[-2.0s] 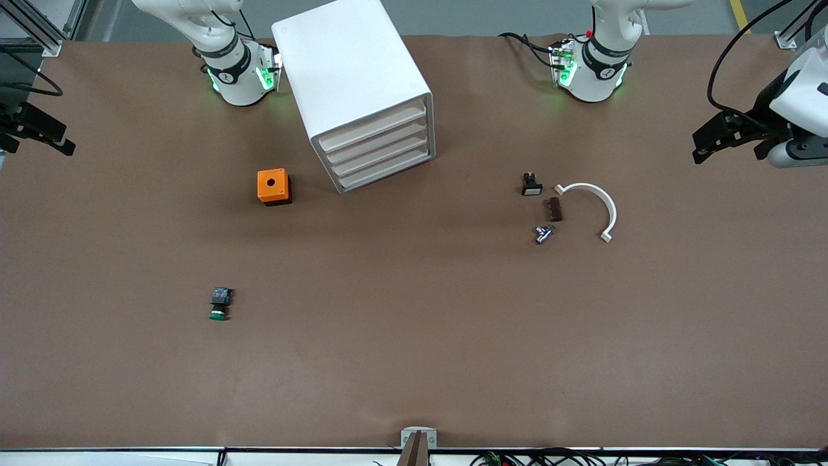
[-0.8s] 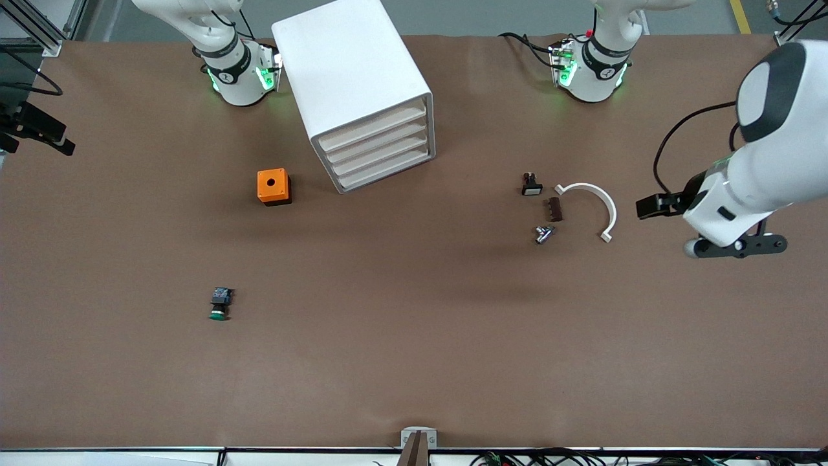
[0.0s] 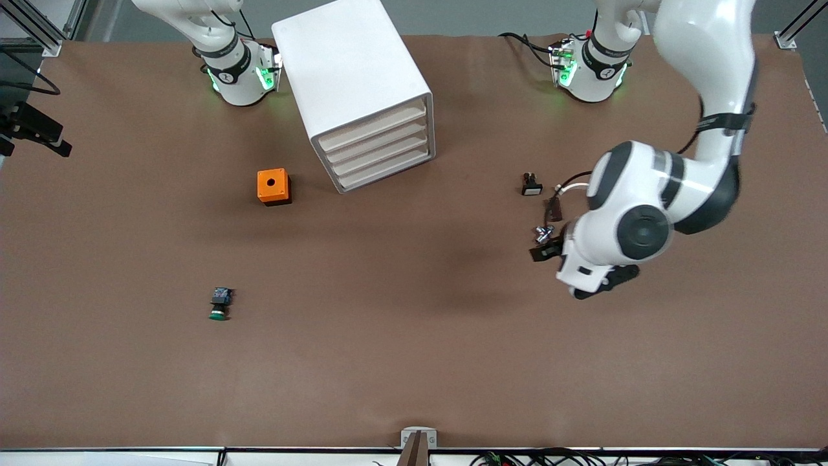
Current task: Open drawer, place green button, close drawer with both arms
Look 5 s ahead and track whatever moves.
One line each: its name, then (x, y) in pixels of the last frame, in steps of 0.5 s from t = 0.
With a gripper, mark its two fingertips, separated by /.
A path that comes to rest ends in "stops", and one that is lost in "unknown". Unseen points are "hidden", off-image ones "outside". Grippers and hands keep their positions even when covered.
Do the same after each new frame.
white drawer: (367, 128) (367, 128) (367, 128) (367, 128) (367, 128) (367, 128) (367, 128) (368, 130) (382, 158) (388, 170) (389, 173)
robot's left gripper: (540, 250)/(577, 234) (479, 246)/(502, 219) (441, 221)/(444, 187) (407, 202)/(401, 174) (394, 186)/(388, 172) (386, 171)/(381, 157) (381, 159)/(378, 149) (381, 157)/(380, 154) (398, 189)/(396, 185) (403, 201)/(402, 196) (417, 224)/(415, 204)
robot's right gripper: (14, 152)/(67, 152) (17, 152)/(70, 151) (15, 151)/(68, 151) (10, 149)/(64, 149) (48, 180)/(97, 180) (85, 231)/(131, 231) (143, 268)/(183, 272) (171, 283)/(207, 290) (199, 295)/(231, 302) (205, 295)/(236, 302) (209, 296)/(236, 301)

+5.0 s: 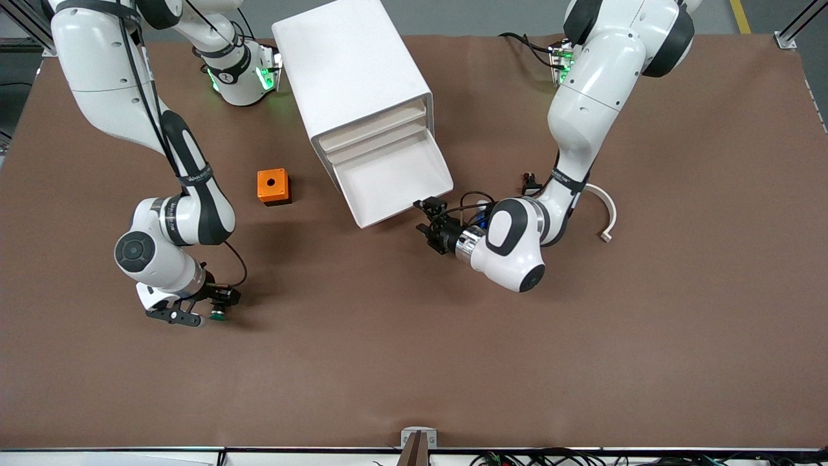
green push button: (221, 304) (221, 304) (234, 295) (281, 259) (329, 224) (364, 201) (387, 191) (395, 192) (394, 193) stops
robot's left gripper: (418, 225)/(415, 204) (458, 265)/(453, 233) (524, 296)/(515, 259) (574, 298)/(571, 255) (568, 287)/(587, 251) (555, 272)/(587, 249) (532, 258)/(566, 241) (499, 260)/(534, 247) (465, 257)/(500, 249) (438, 256)/(472, 250) (416, 231)/(450, 229)
robot's right gripper: (209, 296)/(236, 301) (216, 297)/(232, 300) (219, 296)/(234, 298) (270, 257)/(284, 264) (333, 207)/(344, 218) (379, 179)/(388, 191) (397, 174)/(405, 185) (402, 178)/(410, 190) (393, 178)/(411, 201) (337, 198)/(367, 224) (201, 223)/(245, 235)

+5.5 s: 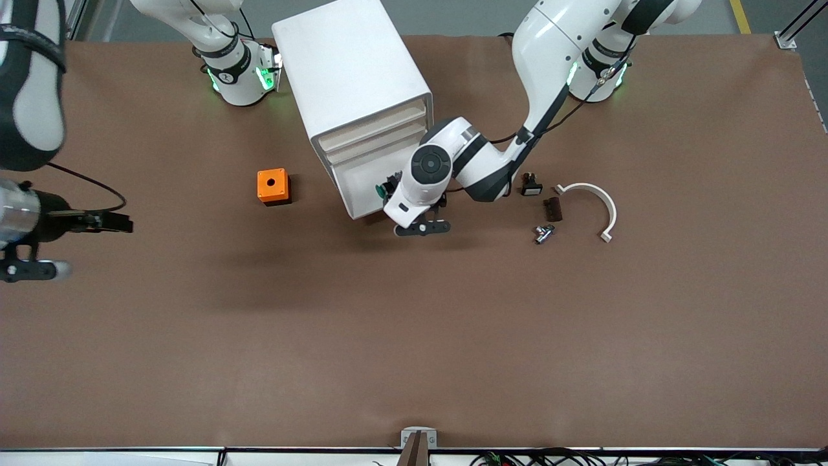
green push button: (387, 186) hidden hidden hidden (374, 150) stops
white drawer: (384, 164) (378, 151) (371, 138) (367, 129) stops
robot's left gripper: (395, 210)/(428, 207) (378, 184)/(410, 180) (373, 172)/(405, 167) (380, 189)/(412, 181) (454, 257)/(487, 242) (556, 268)/(593, 248) (644, 222)/(688, 205) (691, 177)/(742, 164) (721, 161)/(776, 150) (719, 159)/(774, 148) (716, 153)/(773, 145)
robot's right gripper: (85, 227)/(132, 226) (65, 225)/(113, 224) (56, 224)/(104, 224) (40, 221)/(91, 221) (18, 184)/(72, 184) (17, 162)/(71, 162) (22, 146)/(75, 146) (21, 145)/(75, 144) (16, 145)/(71, 143) stops

